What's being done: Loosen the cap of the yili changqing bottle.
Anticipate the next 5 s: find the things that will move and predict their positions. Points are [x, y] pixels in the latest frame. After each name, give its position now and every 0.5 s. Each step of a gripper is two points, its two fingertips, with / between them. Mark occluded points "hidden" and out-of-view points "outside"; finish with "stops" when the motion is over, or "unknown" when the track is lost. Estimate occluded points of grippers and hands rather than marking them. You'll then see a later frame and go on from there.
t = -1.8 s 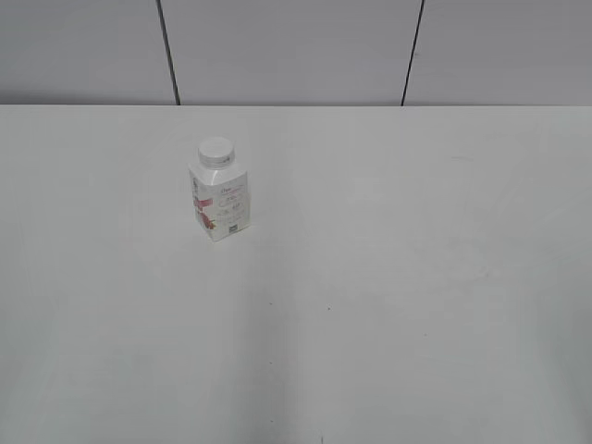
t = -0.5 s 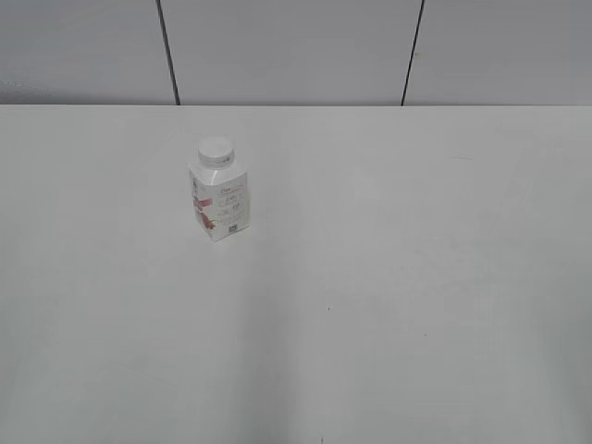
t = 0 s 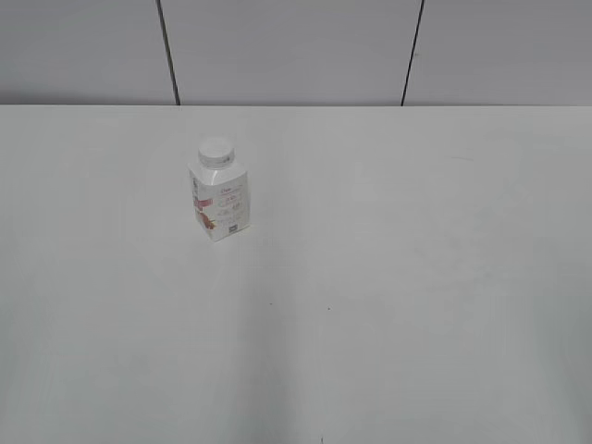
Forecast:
robot's left gripper: outside outside outside outside outside outside/[47, 132] [91, 140]/[129, 158] [166, 190]/[192, 215] [179, 172]/[208, 198] [220, 160]/[248, 185] [225, 167]/[251, 190]

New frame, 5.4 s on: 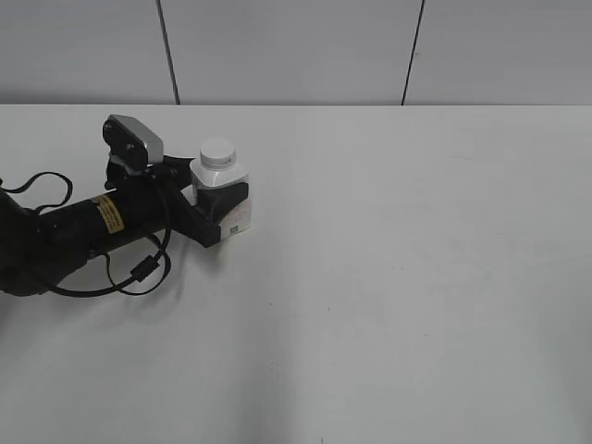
white yogurt bottle: [221, 194] [242, 219] [256, 241] [259, 249] [260, 255] [261, 260] stops
white bottle cap: [217, 152] [241, 180] [256, 205] [259, 212] [259, 215] stops
robot's left gripper: [228, 170]/[249, 189] [252, 193]/[267, 218] [270, 223]/[277, 255] [274, 241]/[277, 272] stops
robot's right gripper: outside outside outside outside outside outside outside [544, 162]/[588, 166] [418, 152]/[458, 151] [290, 176]/[327, 169] [241, 206]/[278, 196]

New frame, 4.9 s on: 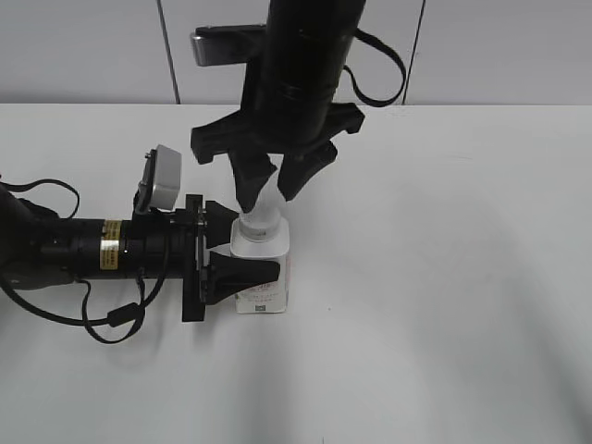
robot's right gripper: [245, 203]/[281, 193] [235, 220]/[279, 206] [238, 223]/[282, 209] [242, 226]/[277, 215] [257, 235]/[263, 207] [258, 233]/[257, 202] [227, 190]/[257, 157] [221, 172]/[277, 168] [232, 200]/[287, 194] [228, 220]/[283, 213] [235, 220]/[275, 215]

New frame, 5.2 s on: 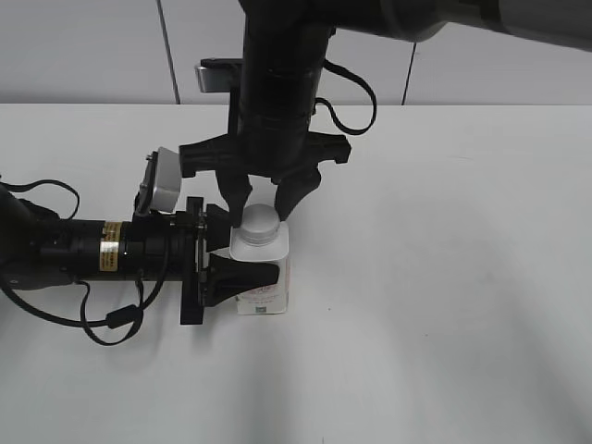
white bottle cap: [258, 221] [259, 221] [259, 220] [259, 220] [259, 220] [259, 220] [259, 220] [260, 220] [261, 218] [265, 196] [299, 146]
robot's right gripper: [235, 220]/[274, 214] [243, 230]/[265, 206] [253, 234]/[250, 204] [252, 236]/[250, 203] [247, 220]/[252, 178] [224, 183]/[277, 177] [235, 218]/[281, 211] [240, 221]/[278, 215] [249, 232]/[263, 206] [243, 213]/[245, 183] [287, 144]/[305, 117]

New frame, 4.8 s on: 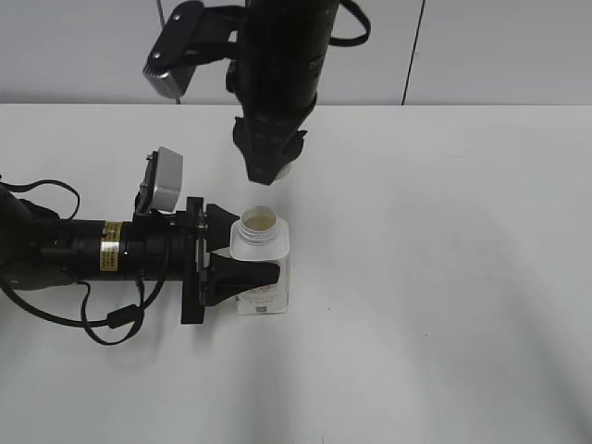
white yogurt bottle: [260, 264] [260, 263] [261, 257] [260, 248] [259, 253] [257, 255] stops
white bottle cap: [271, 164] [342, 145] [395, 226] [380, 288] [369, 294] [366, 294] stops
robot's left gripper: [274, 248]/[277, 276] [274, 245]/[278, 273] [273, 236]/[279, 261] [272, 229]/[279, 253] [273, 239]/[278, 265] [261, 248]/[265, 287] [191, 222]/[197, 256] [163, 162]/[176, 193] [81, 72]/[118, 95] outside/[31, 119] outside/[36, 150]
robot's right gripper: [261, 178]/[267, 147] [326, 149]/[354, 132] [369, 246]/[400, 236] [355, 280]/[386, 273] [346, 293]/[378, 288] [334, 289]/[381, 284] [334, 272]/[383, 268] [345, 226]/[392, 212] [357, 116]/[405, 97] [386, 100]/[437, 77] [433, 92]/[486, 78]

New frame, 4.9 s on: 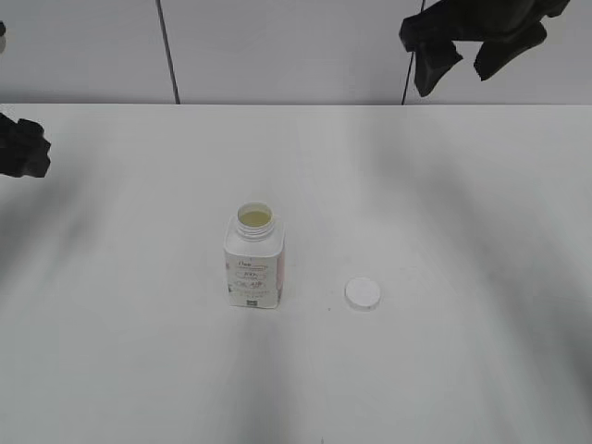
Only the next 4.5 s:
robot's left gripper: outside/[35, 156] outside outside outside outside stops
robot's right gripper: [425, 92]/[478, 77] [489, 79]/[544, 72] [553, 3]/outside outside outside outside outside outside stops

